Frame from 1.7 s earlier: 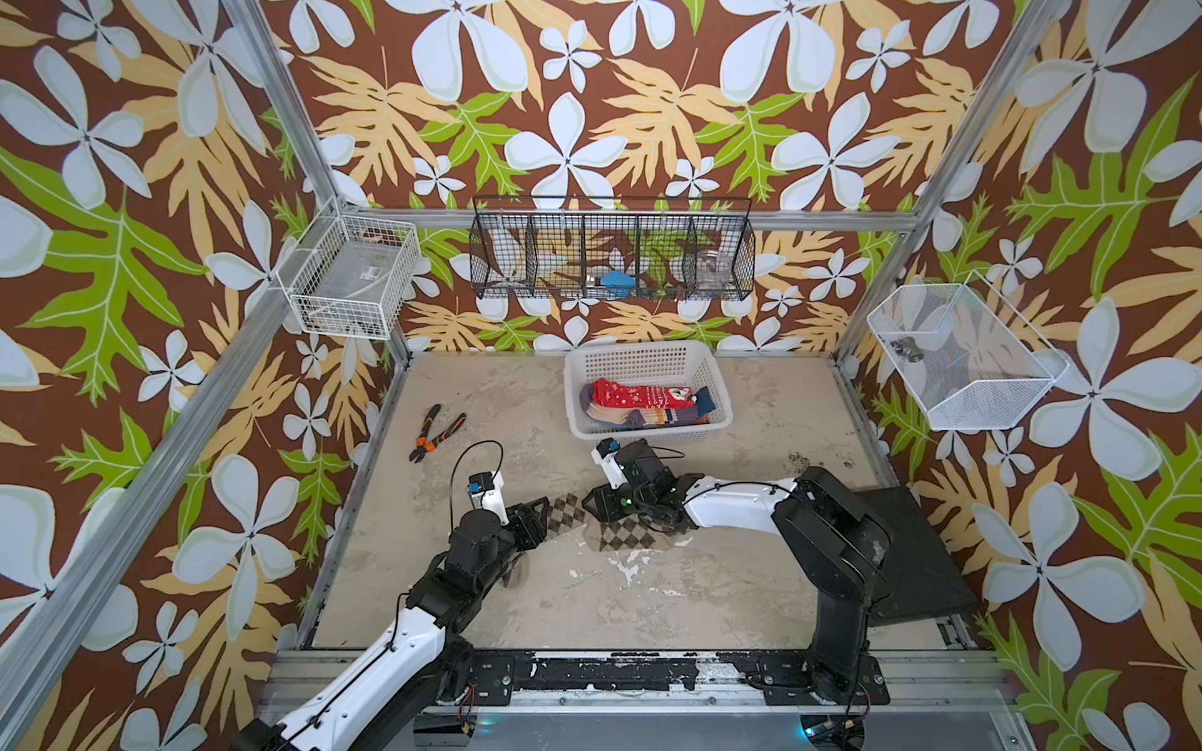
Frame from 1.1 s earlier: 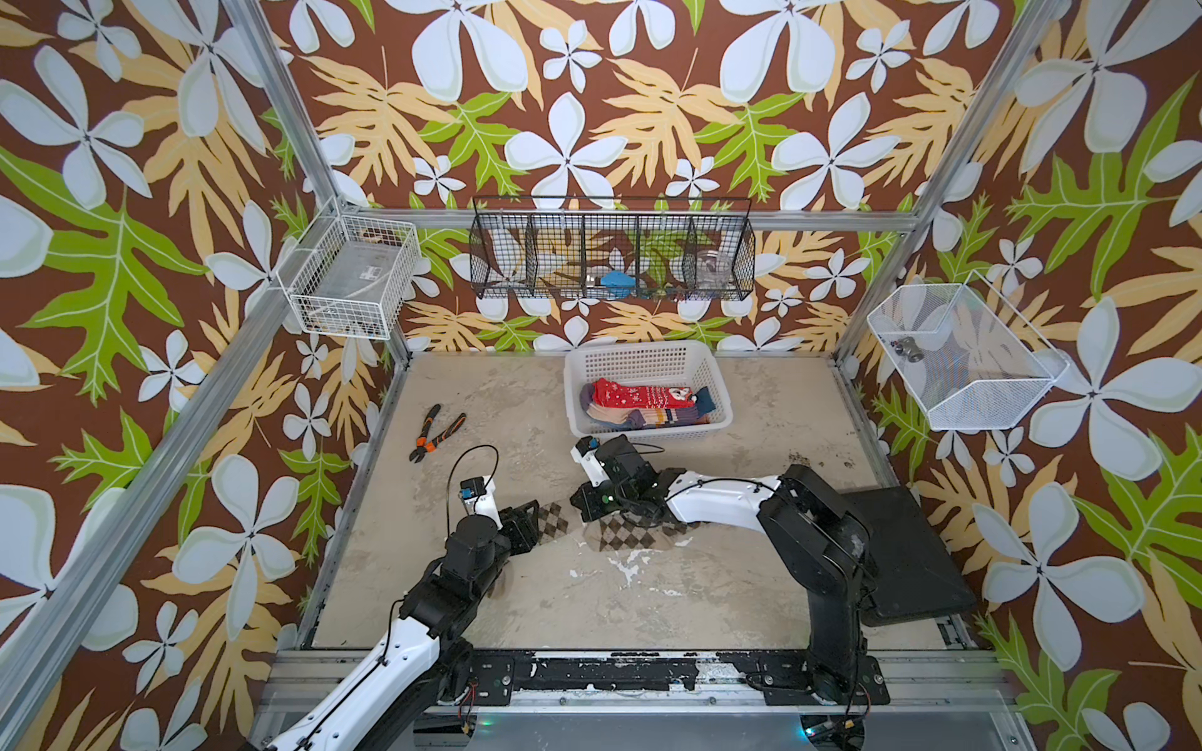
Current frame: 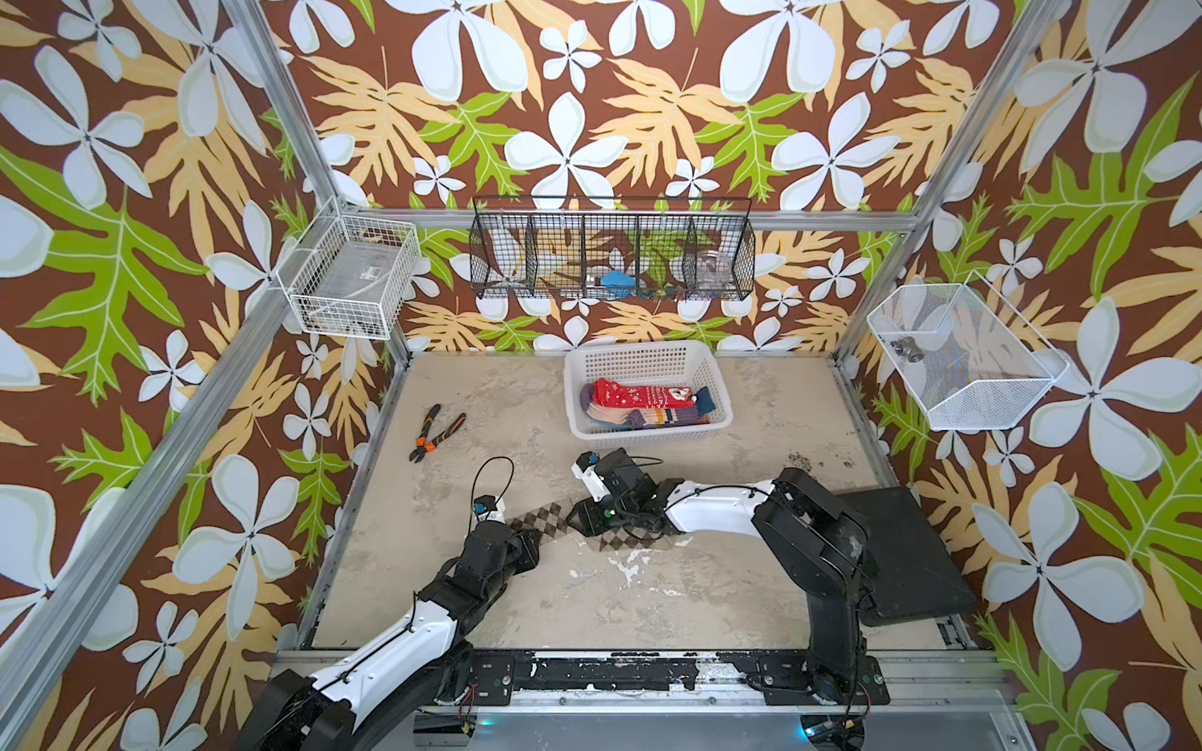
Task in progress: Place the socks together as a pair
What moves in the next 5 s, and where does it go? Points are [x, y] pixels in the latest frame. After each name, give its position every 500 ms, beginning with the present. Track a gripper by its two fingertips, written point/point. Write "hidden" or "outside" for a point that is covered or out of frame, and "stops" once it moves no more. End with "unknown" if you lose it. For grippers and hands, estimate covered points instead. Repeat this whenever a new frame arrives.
brown argyle sock: [541, 522] [546, 520] [571, 511] [614, 533] [661, 549] stops
robot's left gripper: [522, 538]/[538, 533] [531, 539]/[545, 533] [516, 502]/[537, 497] [517, 505]/[539, 501] [520, 501]/[543, 497] [552, 519]/[576, 520] [575, 527]/[599, 530] [572, 525]/[596, 529] stops
robot's right gripper: [568, 521]/[583, 514] [569, 521]/[569, 521] [593, 495]/[593, 495] [645, 522]/[645, 521] [679, 511]/[679, 511] [716, 488]/[721, 491] [692, 499]/[704, 498] [671, 541]/[687, 534] [662, 539]/[683, 525] [662, 518]/[662, 518] [660, 545]/[660, 545]

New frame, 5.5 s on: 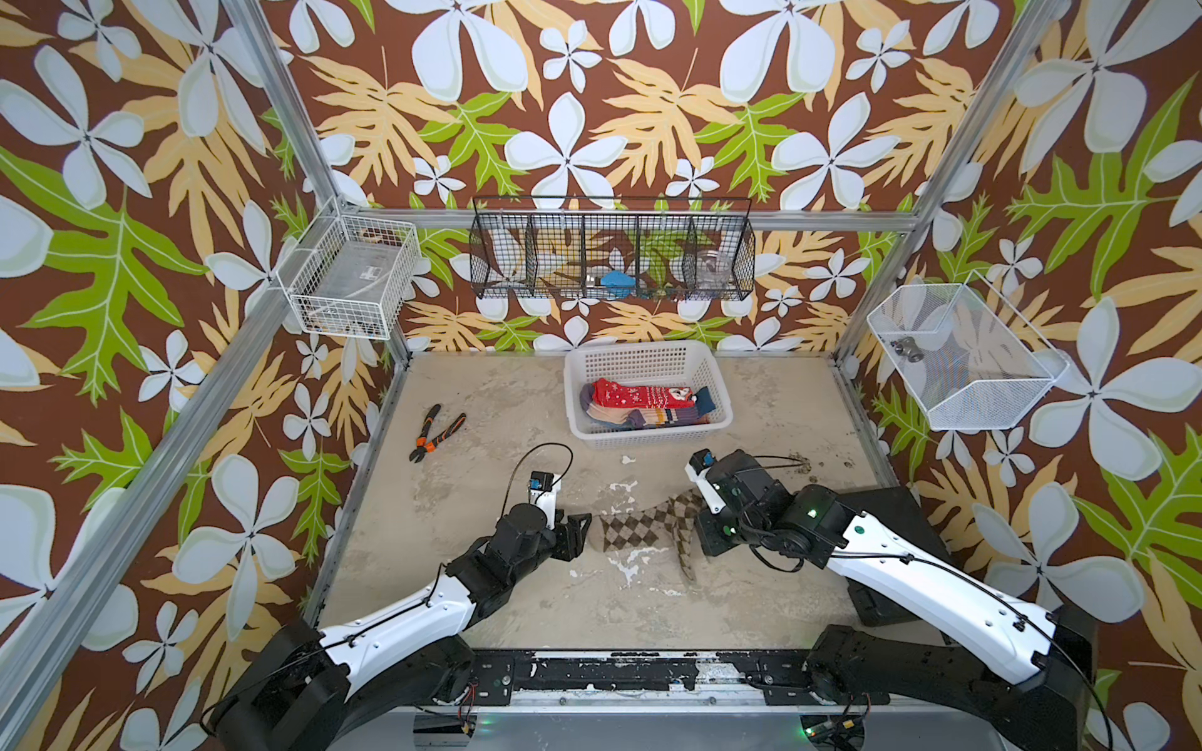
brown argyle sock: [687, 535] [670, 540] [656, 535] [652, 531] [652, 530] [652, 526] [627, 528] [634, 534] [645, 529] [649, 525] [655, 516]
robot's left gripper: [564, 513]/[590, 517] [564, 519]/[588, 524] [561, 526]/[586, 531] [560, 524]/[585, 528] [557, 516]/[583, 518] [549, 510]/[576, 512] [532, 505]/[559, 504] [533, 509]/[566, 510] [602, 549]/[639, 575] [619, 572]/[647, 594] [620, 536]/[622, 537]
robot's right gripper: [695, 525]/[695, 525] [663, 530]/[663, 530] [647, 504]/[663, 496] [678, 537]/[695, 529] [668, 568]/[685, 561] [667, 552]/[667, 552] [618, 534]/[619, 533] [623, 497]/[632, 492] [711, 483]/[722, 487] stops

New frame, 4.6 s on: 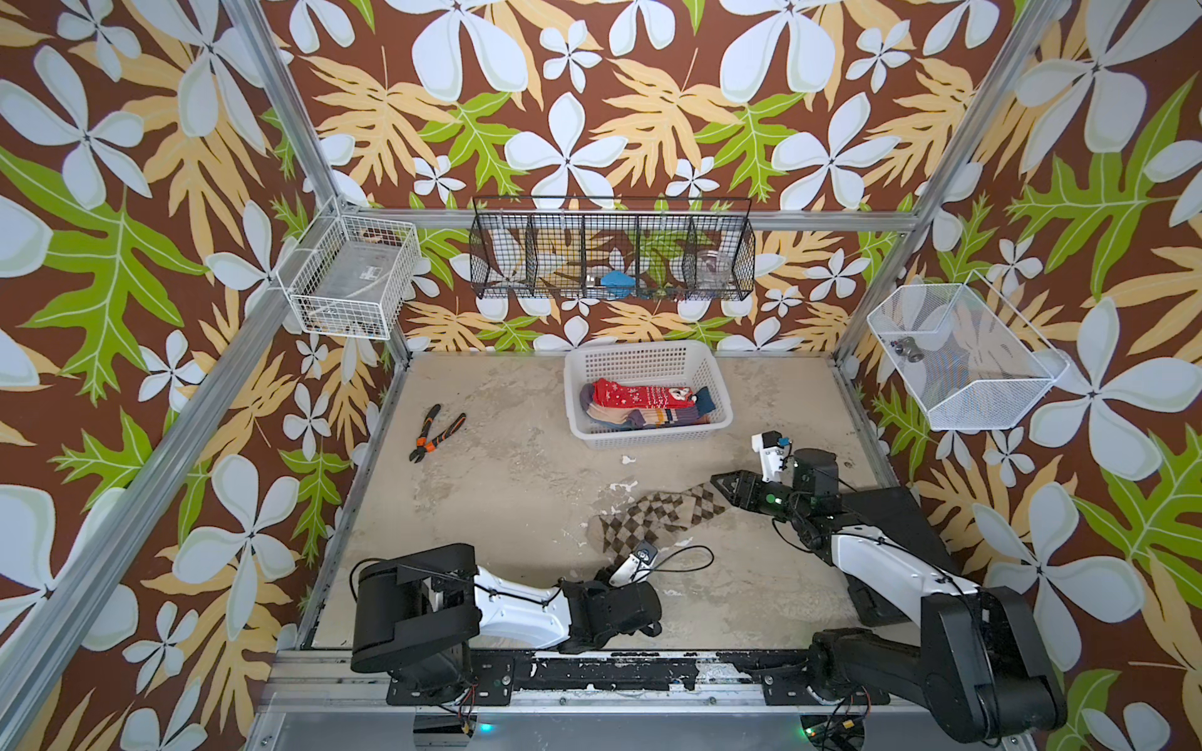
brown argyle sock: [650, 524] [653, 514] [644, 503] [642, 501] [641, 491] [655, 511] [665, 552] [665, 557] stops
robot's left gripper: [625, 575]/[643, 589] [607, 524]/[610, 525] [604, 508]/[609, 509] [601, 506]/[606, 507] [610, 519]/[613, 520] [619, 564]/[622, 564] [616, 612]/[626, 611] [606, 547]/[631, 552] [570, 537]/[600, 540] [598, 526]/[624, 527] [604, 523]/[627, 523]
robot's right gripper: [712, 479]/[723, 482] [697, 486]/[707, 487] [680, 506]/[693, 507] [680, 509]/[683, 509] [684, 481]/[684, 481] [716, 493]/[716, 493] [724, 527]/[724, 527] [734, 543]/[734, 543] [737, 510]/[749, 512] [661, 544]/[670, 541] [634, 572]/[641, 569]

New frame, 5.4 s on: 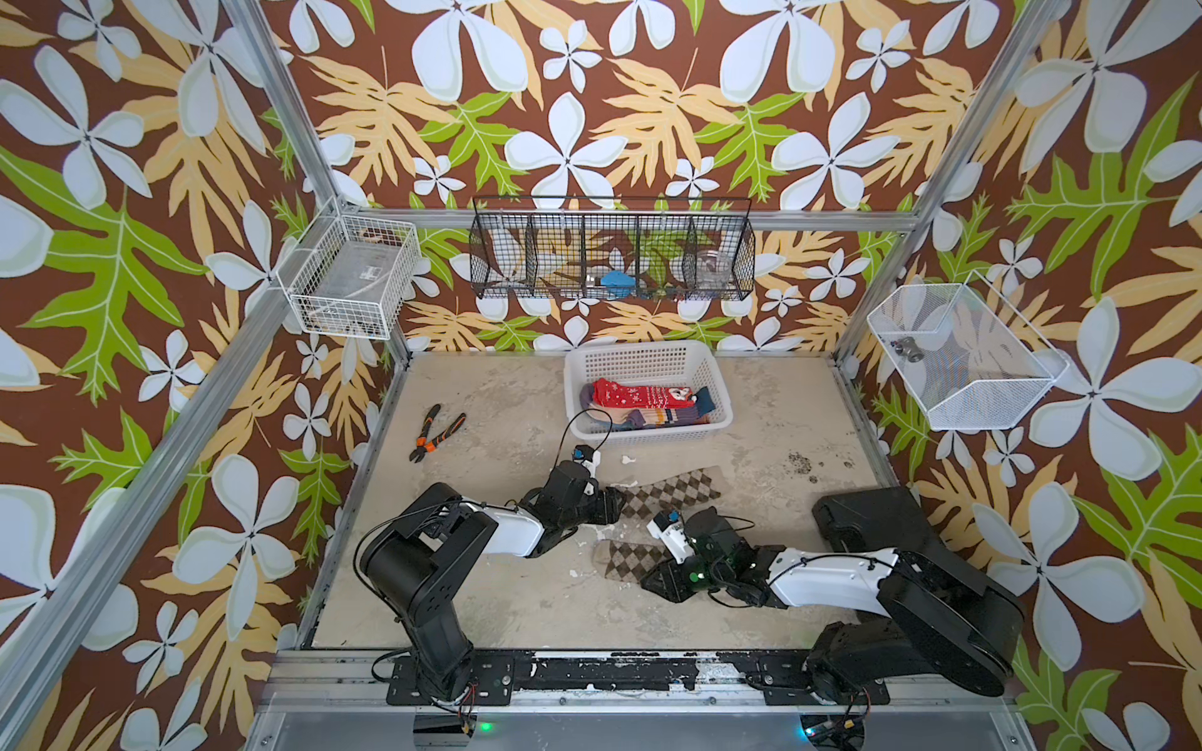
brown argyle sock: [655, 559] [640, 554] [644, 551] [648, 550] [648, 549] [654, 502] [651, 487] [647, 488] [642, 490] [644, 492] [644, 505]
robot's left gripper: [600, 497]/[625, 498] [576, 476]/[605, 479] [552, 521]/[581, 521] [557, 553]/[584, 554] [572, 555]/[578, 555] [594, 508]/[596, 508] [589, 494]/[590, 494] [584, 503]/[586, 503] [551, 500]/[584, 499] [567, 497]/[589, 496] [576, 507]/[578, 507]
robot's right gripper: [643, 585]/[649, 582] [615, 574]/[620, 571] [682, 505]/[695, 504] [712, 538]/[728, 539] [714, 538]/[717, 539] [719, 480]/[719, 480] [708, 454]/[708, 454] [705, 465]/[710, 466] [707, 471]/[723, 475] [705, 481]/[709, 482] [712, 498]/[712, 498]

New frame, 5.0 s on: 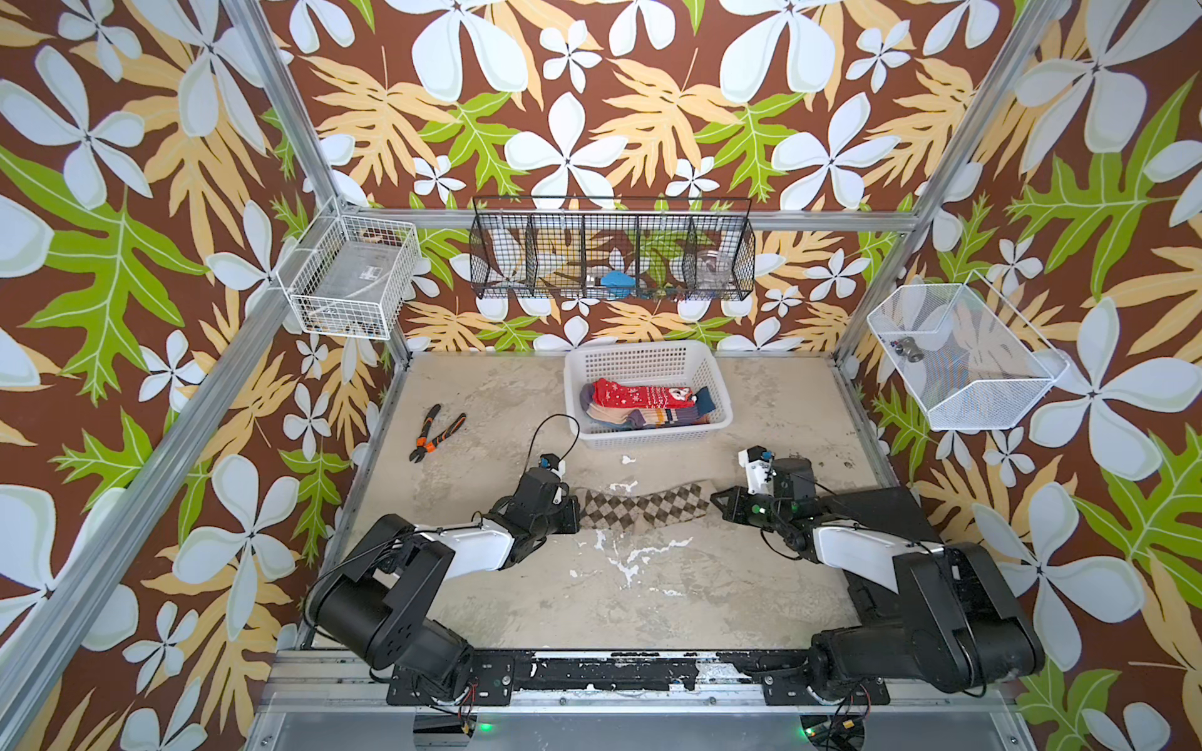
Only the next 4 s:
brown argyle sock: [644, 505] [648, 495] [654, 412] [644, 387] [642, 392] stops
brown argyle sock: [644, 507] [648, 499] [654, 418] [644, 393] [642, 396] stops
robot's left gripper: [576, 507]/[578, 507] [580, 494]/[583, 494] [601, 393]/[604, 393] [587, 369]/[589, 368] [587, 377]/[599, 375] [568, 358]/[592, 355] [473, 430]/[513, 423] [438, 467]/[478, 456] [442, 465]/[489, 455]
robot's right gripper: [712, 498]/[712, 498] [715, 491]/[715, 491] [714, 399]/[714, 399] [693, 371]/[693, 371] [696, 378]/[703, 380] [707, 363]/[718, 366] [756, 411]/[800, 416] [787, 435]/[837, 442] [778, 459]/[827, 465]

